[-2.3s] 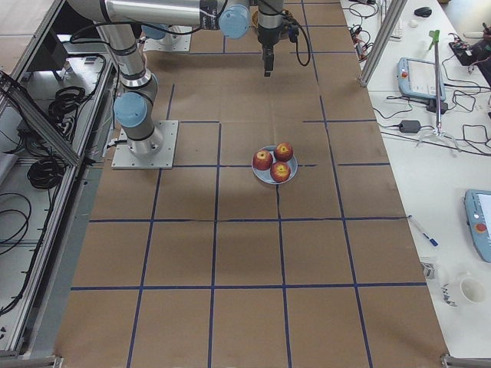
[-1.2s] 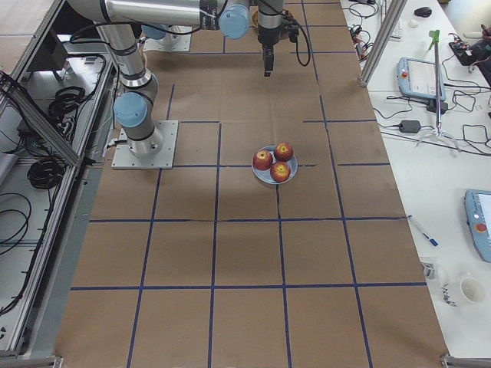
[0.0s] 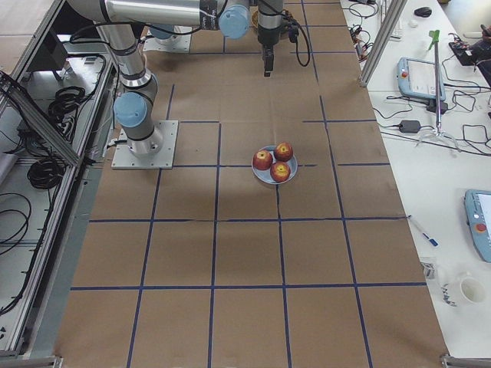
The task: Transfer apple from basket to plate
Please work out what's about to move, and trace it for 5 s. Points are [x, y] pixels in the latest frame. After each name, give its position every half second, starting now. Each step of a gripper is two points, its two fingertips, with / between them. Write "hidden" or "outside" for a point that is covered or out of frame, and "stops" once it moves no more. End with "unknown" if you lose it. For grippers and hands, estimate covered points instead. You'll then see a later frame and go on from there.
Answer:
red-yellow apple: hidden hidden hidden hidden hidden hidden [278, 39] [277, 53] [277, 65] [276, 73] [276, 77]
robot's left gripper: outside/[255, 3] [268, 4]/[263, 12] [277, 13]/[272, 21] [276, 21]/[271, 29] [275, 25]/[272, 30] [279, 20]/[277, 25] [280, 33]/[279, 39] [276, 57]/[274, 63] [275, 70]/[273, 76] [275, 77]/[273, 83] [276, 79]/[274, 85]

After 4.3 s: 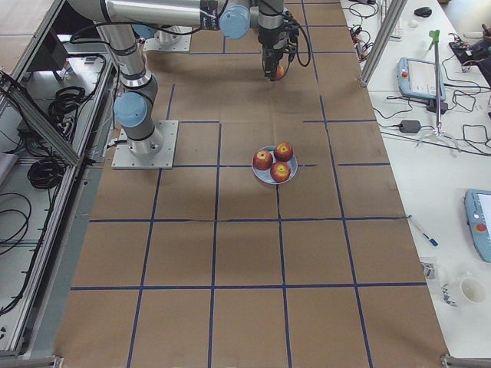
robot's left gripper: [275, 75]/[273, 81] [276, 79]/[274, 85] [278, 74]/[275, 83] [283, 41]/[280, 52] outside/[272, 9] outside outside stops
robot's right gripper: [266, 60]/[267, 76] [266, 60]/[267, 76] [266, 60]/[267, 76] [266, 60]/[267, 76] [266, 61]/[268, 76] [269, 60]/[270, 75] [272, 55]/[272, 68] [273, 59]/[272, 72] [273, 69]/[272, 82] [276, 77]/[275, 89] [277, 78]/[277, 86]

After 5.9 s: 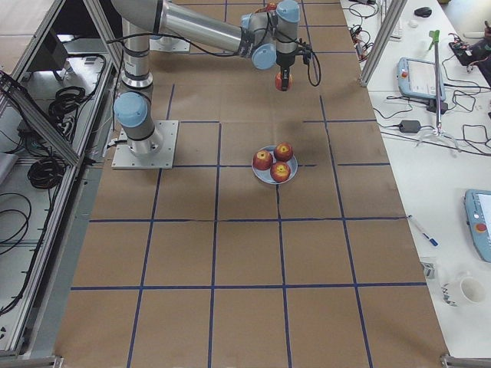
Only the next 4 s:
red-yellow apple: [283, 81] [280, 107] [278, 133] [276, 149] stops
robot's right gripper: [284, 83]/[284, 91] [281, 121]/[282, 130] [277, 145]/[278, 155] [277, 150]/[278, 160] [277, 147]/[279, 164] [280, 129]/[282, 148] [270, 88]/[272, 106] [259, 64]/[260, 81] [256, 60]/[256, 76]

